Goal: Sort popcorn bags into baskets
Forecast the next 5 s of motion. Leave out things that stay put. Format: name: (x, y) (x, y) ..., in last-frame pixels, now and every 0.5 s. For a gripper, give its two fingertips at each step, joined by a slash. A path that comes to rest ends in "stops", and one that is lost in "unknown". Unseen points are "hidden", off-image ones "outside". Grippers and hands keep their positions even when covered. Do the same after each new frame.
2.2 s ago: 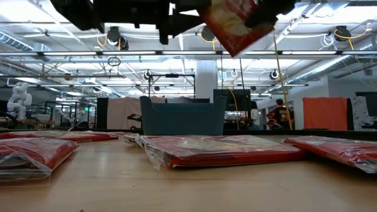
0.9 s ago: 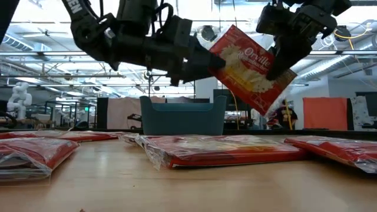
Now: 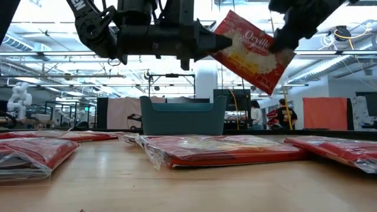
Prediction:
red popcorn bag: (251, 52) (242, 25) (240, 17) (237, 8) (234, 8) (231, 19) (229, 31) (208, 61) (190, 87) (190, 100) (192, 104)
teal plastic basket: (183, 118) (183, 118) (183, 118) (183, 118) (183, 118) (183, 118) (183, 118) (184, 118) (186, 118) (191, 118) (194, 118)
robot's left gripper: (230, 42)/(231, 41) (222, 17)/(222, 16) (215, 0)/outside outside outside (218, 14)/(219, 12) (185, 50)/(195, 44) (131, 91)/(139, 93) (144, 104)/(149, 106) (153, 103)/(158, 105) (153, 103)/(158, 105)
robot's right gripper: (270, 48)/(266, 55) (264, 24)/(260, 34) outside outside (232, 5)/(230, 10) (237, 9)/(236, 10) (230, 28)/(230, 28) (196, 50)/(196, 50) (192, 86)/(192, 86) (191, 99)/(191, 99) (193, 102)/(193, 103)

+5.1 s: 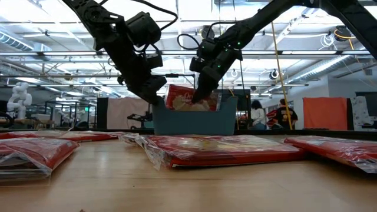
robot's left gripper: (154, 103)/(158, 105) (154, 103)/(159, 105) (155, 102)/(160, 104) (158, 100)/(163, 102) (161, 99)/(166, 100) (162, 98)/(167, 100) (168, 72)/(171, 72) (183, 67)/(183, 67) (185, 113)/(185, 113) (178, 123)/(178, 123) (181, 115)/(182, 115)
robot's right gripper: (193, 102)/(193, 102) (192, 102)/(192, 102) (193, 104)/(193, 105) (201, 120)/(201, 120) (200, 121)/(200, 121) (193, 114)/(193, 114) (202, 86)/(202, 86) (243, 72)/(243, 72) (261, 93)/(261, 93) (259, 89)/(259, 89) (260, 90)/(260, 90)

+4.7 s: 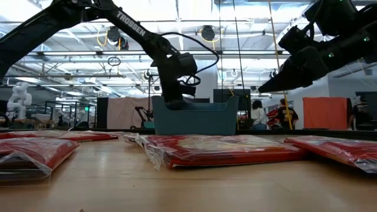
red popcorn bag: (178, 140) (178, 140) (178, 140) (178, 140) (178, 140) (178, 140) (178, 140) (178, 140) (178, 140) (183, 140) (190, 140)
robot's left gripper: (178, 122)/(178, 122) (193, 111)/(193, 111) (192, 119)/(192, 119) (185, 124)/(185, 124) (187, 121)/(187, 121) (190, 74)/(190, 74) (172, 68)/(172, 68) (137, 105)/(137, 104) (120, 125)/(120, 124) (122, 141)/(120, 142) (137, 146)/(137, 147)
robot's right gripper: (259, 89)/(259, 89) (260, 88)/(260, 88) (260, 87)/(260, 87) (260, 87)/(260, 87) (260, 87)/(260, 87) (271, 83)/(271, 83) (282, 73)/(281, 73) (272, 83)/(271, 84) (266, 86)/(266, 86) (265, 84)/(264, 84) (264, 82)/(264, 82)

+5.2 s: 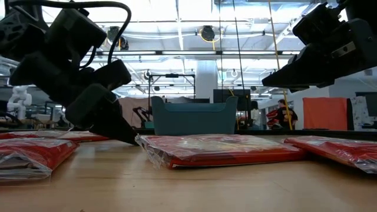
red popcorn bag: (193, 140) (193, 140) (199, 140) (209, 129) (213, 120) (218, 115) (221, 113) (222, 113) (225, 115) (226, 113) (227, 105)
robot's left gripper: (139, 145)/(138, 146) (143, 134)/(144, 132) (154, 148)/(154, 149) (170, 127)/(170, 127) (177, 101)/(177, 101) (183, 93)/(183, 93) (185, 90)/(185, 90) (185, 90)/(185, 90) (185, 92)/(185, 92) (182, 92)/(182, 95) (167, 58)/(169, 50)
robot's right gripper: (264, 82)/(264, 83) (264, 82)/(263, 83) (263, 81)/(263, 82) (256, 91)/(256, 91) (251, 102)/(250, 105) (239, 98)/(239, 109) (247, 104)/(244, 114) (247, 104)/(244, 115) (239, 113)/(233, 120) (233, 106)/(232, 108) (234, 97)/(234, 97)

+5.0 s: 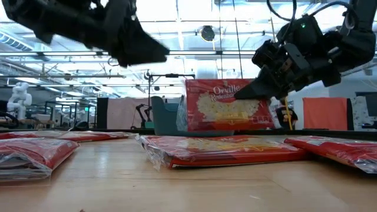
red popcorn bag: (227, 105) (227, 104) (227, 104) (227, 104) (226, 103) (225, 102) (220, 89) (206, 57) (194, 33) (193, 59) (190, 93)
robot's left gripper: (167, 58)/(169, 50) (182, 33)/(184, 25) (222, 62)/(231, 51) (225, 84)/(232, 80) (228, 90)/(232, 89) (228, 91)/(228, 91) (219, 76)/(220, 76) (199, 37)/(199, 36) (193, 26)/(193, 26) (194, 53)/(195, 53) (190, 87)/(191, 87)
robot's right gripper: (234, 97)/(234, 97) (231, 86)/(231, 87) (234, 89)/(234, 90) (236, 96)/(235, 96) (236, 97)/(236, 97) (235, 96)/(235, 96) (235, 73)/(234, 76) (253, 62)/(250, 66) (257, 74)/(253, 78) stops

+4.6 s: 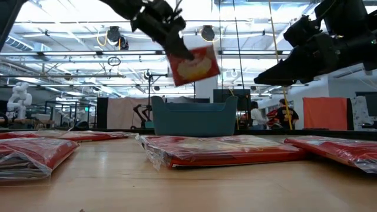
red popcorn bag: (193, 65) (189, 100) (188, 102) (186, 107) hidden hidden hidden hidden hidden hidden hidden
robot's left gripper: (194, 60)/(194, 59) (190, 91)/(190, 90) (189, 94)/(190, 94) (189, 97)/(190, 97) (190, 95)/(192, 96) (204, 76)/(206, 74) (225, 52)/(226, 51) (232, 41)/(234, 39) (210, 48)/(211, 46) (179, 91)/(180, 86) (152, 129)/(155, 116)
robot's right gripper: (259, 76)/(255, 80) (259, 76)/(255, 80) (259, 76)/(255, 80) (259, 76)/(255, 80) (259, 76)/(255, 80) (263, 83)/(258, 87) (276, 73)/(268, 81) (303, 48)/(287, 62) (306, 37)/(288, 52) (281, 72)/(269, 82) (248, 105)/(243, 115)

